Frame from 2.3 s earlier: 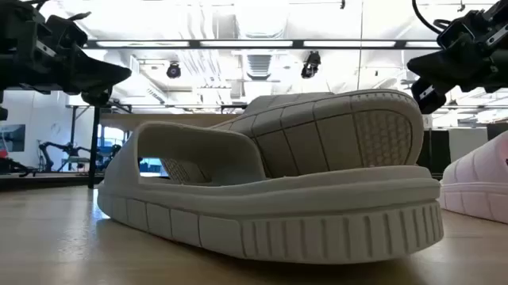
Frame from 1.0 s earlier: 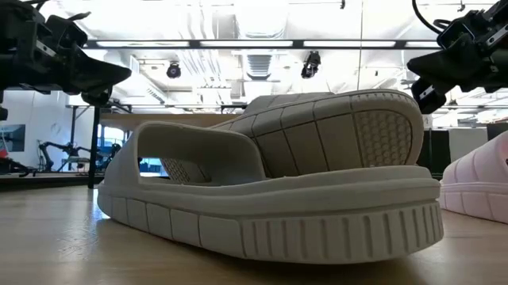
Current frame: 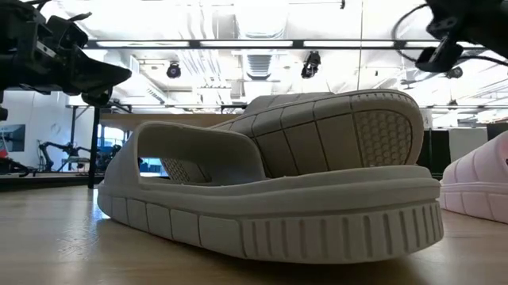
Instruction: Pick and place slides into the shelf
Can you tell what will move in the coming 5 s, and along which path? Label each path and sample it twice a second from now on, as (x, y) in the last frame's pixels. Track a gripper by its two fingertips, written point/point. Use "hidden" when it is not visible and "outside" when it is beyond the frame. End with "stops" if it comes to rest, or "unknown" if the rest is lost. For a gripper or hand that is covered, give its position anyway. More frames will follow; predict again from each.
robot's right gripper: outside (388, 51)/(396, 68) (494, 9)/(499, 23) outside outside outside outside outside outside outside (495, 73)/(495, 73)

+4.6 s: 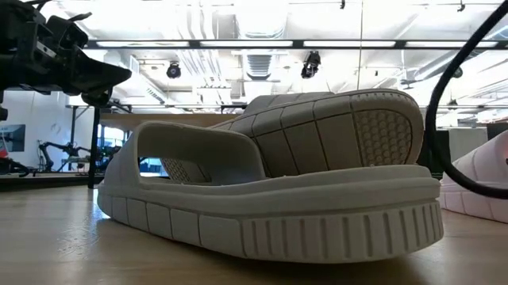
pink slide sandal: hidden (468, 41) (360, 32) (264, 56) (243, 74) (239, 88) (235, 102) stops
robot's right gripper: outside (469, 58)/(469, 58) (323, 45)/(323, 45) (249, 57)/(249, 57) (242, 101)/(242, 101) (238, 106)/(238, 106) (235, 110)/(239, 106) (244, 81)/(248, 76) (319, 5)/(313, 10) (473, 10)/(449, 20) outside

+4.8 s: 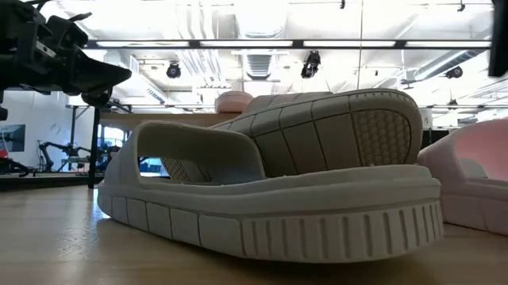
pink slide sandal: (481, 179) (481, 179) (481, 178) (477, 144) (424, 28) (261, 14) (263, 24) (265, 35) (225, 58) (209, 85) (206, 105)
robot's left gripper: (128, 82)/(128, 82) (128, 82)/(128, 82) (128, 82)/(128, 82) (128, 82)/(128, 82) (128, 82)/(128, 82) (128, 82)/(128, 82) (128, 82)/(128, 82) (126, 33)/(126, 33) (131, 42)/(131, 42) (116, 19)/(116, 19) (103, 27)/(103, 27)
robot's right gripper: outside/(498, 81) outside (480, 180)/(460, 154) (468, 158)/(467, 157) (390, 11)/(390, 11) (235, 20)/(236, 20) (245, 42)/(245, 42) (269, 53)/(270, 53) (200, 82)/(200, 82) (192, 131)/(192, 130) (190, 81)/(196, 81)

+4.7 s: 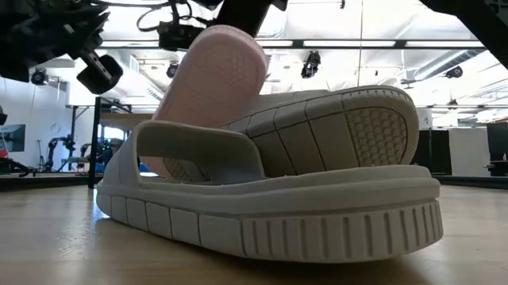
pink slide sandal: (206, 99) (205, 109) (204, 119) (203, 125) (203, 125) (203, 125) (203, 125) (197, 123) (186, 61) (175, 43) (173, 76)
robot's left gripper: (112, 22)/(112, 22) (104, 31)/(104, 31) (141, 60)/(141, 60) (179, 53)/(179, 53) (199, 55)/(199, 55) (199, 90)/(202, 91) (189, 102)/(193, 109) (185, 134)/(186, 135) (184, 48)/(184, 48) (178, 21)/(178, 21) (181, 55)/(181, 55)
robot's right gripper: (188, 127)/(192, 124) (212, 36)/(219, 43) outside/(298, 4) (323, 7)/(330, 13) (363, 26)/(368, 28) (388, 30)/(394, 33) (388, 36)/(393, 38) (389, 37)/(393, 38) (389, 38)/(393, 39) (383, 36)/(389, 36) (378, 34)/(385, 34)

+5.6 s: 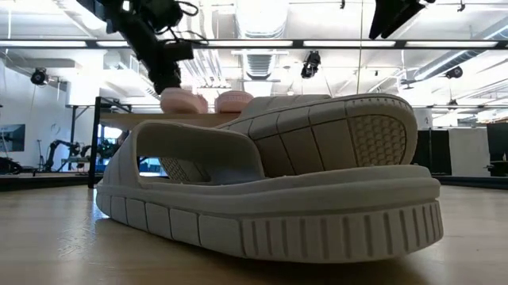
pink slide sandal: (234, 102) (234, 102) (234, 102) (234, 102) (234, 102) (234, 102) (234, 102) (227, 101) (223, 101) stops
robot's left gripper: (182, 94)/(182, 94) (177, 98)/(178, 100) (169, 85)/(173, 89) (151, 79)/(154, 78) (150, 97)/(151, 97) (157, 116)/(158, 116) (164, 114)/(165, 113) (166, 115)/(167, 114) (158, 89)/(158, 89) (153, 64)/(154, 63) (160, 40)/(161, 40)
robot's right gripper: (372, 40)/(382, 39) (371, 40)/(382, 39) (373, 41)/(383, 40) (330, 46)/(335, 50) (292, 88)/(292, 88) (270, 94)/(271, 94) (264, 119)/(264, 119) (252, 114)/(252, 114) (274, 97)/(274, 97) (247, 79)/(247, 79) (227, 91)/(227, 91)

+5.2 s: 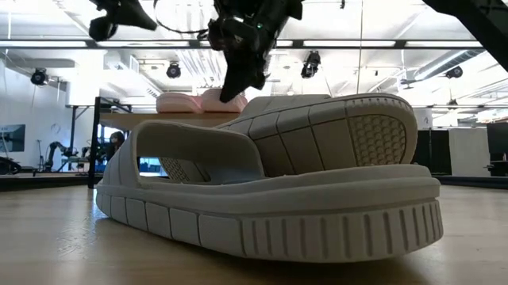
robot's left gripper: (153, 25)/(154, 24) (142, 9)/(142, 8) (148, 20)/(148, 19) outside outside (117, 71)/(117, 70) (121, 115)/(120, 115) (126, 112)/(125, 111) (120, 114)/(120, 114) stops
robot's right gripper: (223, 100)/(223, 101) (218, 104)/(218, 104) (245, 53)/(245, 53) (329, 22)/(329, 22) (417, 41)/(416, 47) (365, 84)/(368, 90) (372, 93)/(377, 102) (339, 122)/(350, 137) (338, 107)/(340, 116) (362, 133)/(348, 129) (312, 128)/(306, 126)

